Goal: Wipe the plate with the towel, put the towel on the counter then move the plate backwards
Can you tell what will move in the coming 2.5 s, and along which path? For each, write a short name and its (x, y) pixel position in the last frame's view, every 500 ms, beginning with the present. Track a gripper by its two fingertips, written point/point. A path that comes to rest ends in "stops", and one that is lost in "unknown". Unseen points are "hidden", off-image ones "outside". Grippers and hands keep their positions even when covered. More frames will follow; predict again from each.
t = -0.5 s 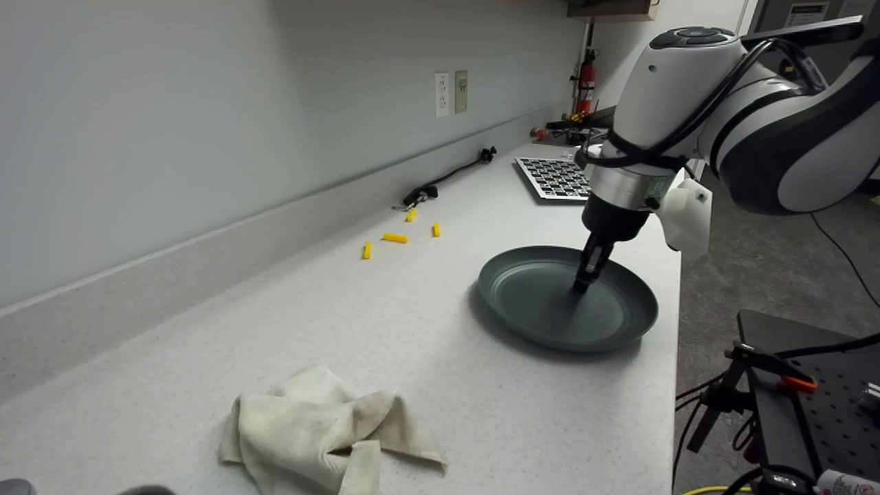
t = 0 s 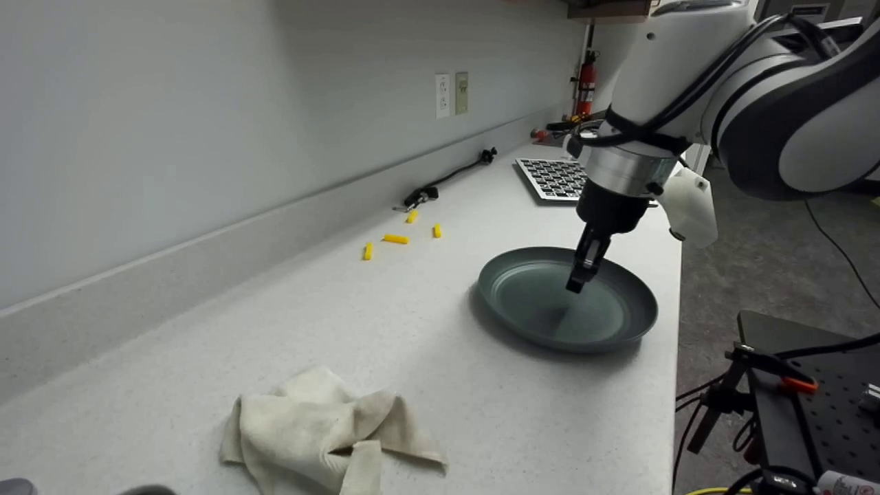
gripper: (573, 289)/(573, 289) (565, 242)/(565, 243) (553, 201)/(547, 218) (554, 168)/(540, 198) (565, 148)/(550, 175) (567, 147)/(552, 174)

